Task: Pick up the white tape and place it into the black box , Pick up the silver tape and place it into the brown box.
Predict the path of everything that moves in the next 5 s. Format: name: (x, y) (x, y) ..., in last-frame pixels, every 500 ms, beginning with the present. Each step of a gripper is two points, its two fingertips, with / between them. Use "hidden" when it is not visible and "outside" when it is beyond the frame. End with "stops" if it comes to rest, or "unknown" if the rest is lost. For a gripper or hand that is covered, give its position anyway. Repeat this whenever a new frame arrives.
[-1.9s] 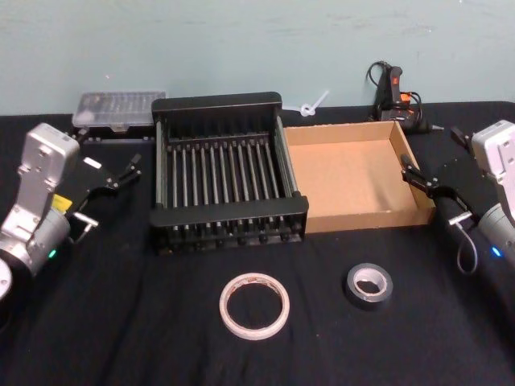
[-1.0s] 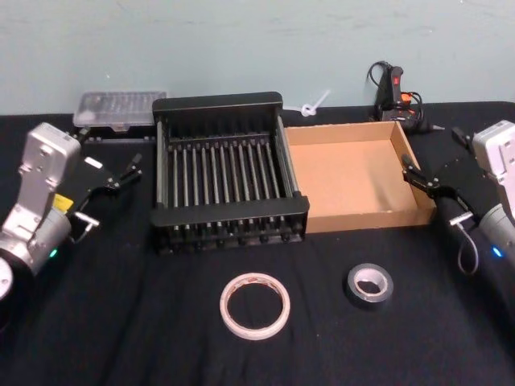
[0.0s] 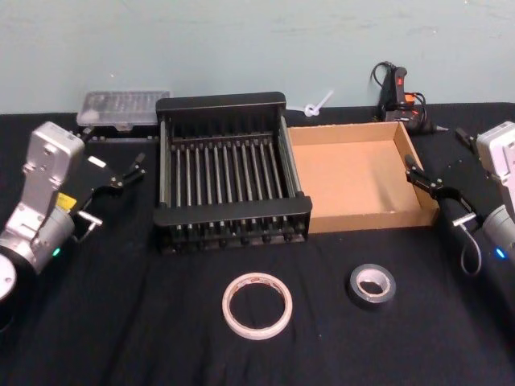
robot's right gripper: (409, 155)/(456, 132) (408, 153)/(456, 130) (401, 155)/(449, 131) (390, 189)/(436, 165) (388, 225)/(432, 201) (379, 260)/(420, 233) (375, 276)/(415, 250) (372, 277)/(411, 251) (366, 275)/(404, 250) stops

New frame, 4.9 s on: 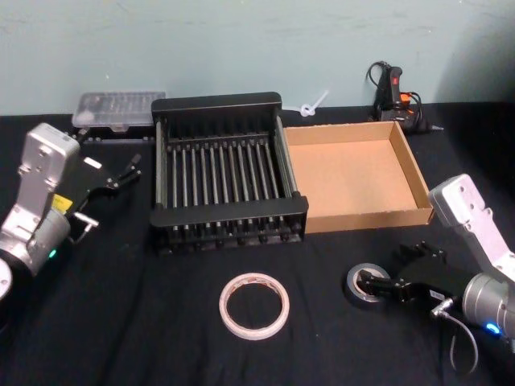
silver tape roll: (370, 286) (370, 283) (371, 280) (373, 275) (375, 245) (375, 201) (368, 162) (362, 144) (354, 151) (352, 156) (349, 172)
robot's right gripper: (366, 273)/(404, 249) (371, 269)/(397, 253) (382, 263)/(390, 259) (383, 262)/(389, 258) (384, 230)/(389, 226) (386, 181)/(392, 177) (378, 143)/(384, 140) (373, 127)/(378, 124) (362, 138)/(368, 135) (360, 138)/(370, 133) (351, 142)/(378, 128)

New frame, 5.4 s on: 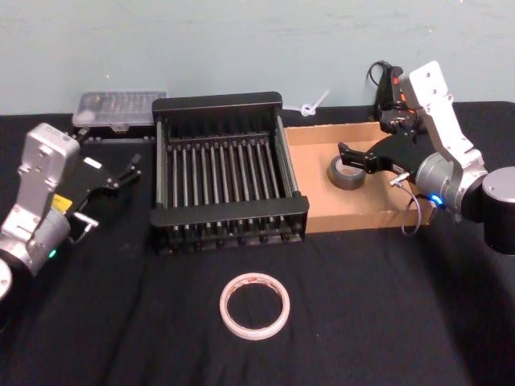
robot's right gripper: (346, 145)/(385, 125) (346, 145)/(386, 125) (354, 151)/(394, 129) (355, 190)/(392, 162) (329, 237)/(362, 202) (292, 257)/(320, 219) (261, 273)/(286, 232) (251, 289)/(274, 247) (251, 292)/(274, 252) stops

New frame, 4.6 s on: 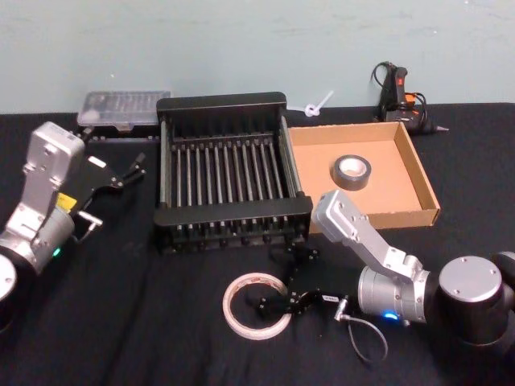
robot's right gripper: (249, 294)/(272, 255) (249, 294)/(273, 255) (250, 295)/(274, 256) (251, 295)/(274, 256) (250, 295)/(274, 256) (251, 295)/(274, 256) (251, 300)/(273, 261) (251, 299)/(273, 261) (256, 290)/(268, 269) (263, 282)/(266, 277) (261, 277)/(263, 272)

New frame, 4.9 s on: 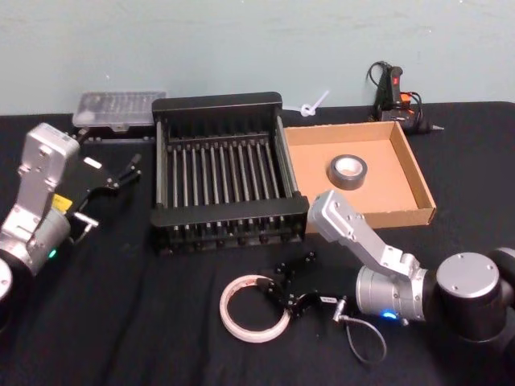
white tape roll: (255, 309) (257, 267) (258, 225) (257, 174) (252, 146) (243, 142) (239, 147) (238, 171) (236, 183) stops
robot's right gripper: (262, 280)/(265, 275) (260, 257)/(263, 252) (263, 208)/(266, 202) (269, 142)/(272, 137) (267, 120)/(272, 116) (258, 121)/(263, 117) (254, 129)/(258, 125) (249, 130)/(261, 122) (241, 136)/(268, 115) (237, 139)/(272, 113) (256, 128)/(292, 102)

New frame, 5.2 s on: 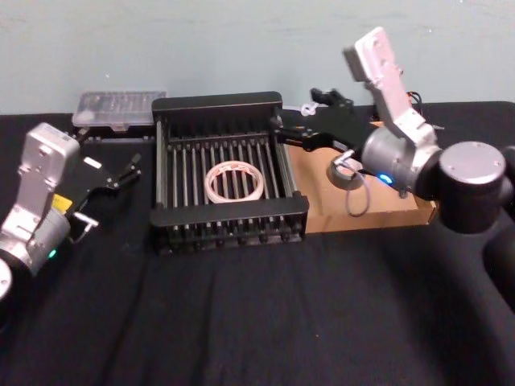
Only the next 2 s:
robot's right gripper: (277, 120)/(315, 95) (341, 121)/(385, 100) (362, 145)/(406, 122) (361, 149)/(405, 126) (361, 149)/(405, 126)

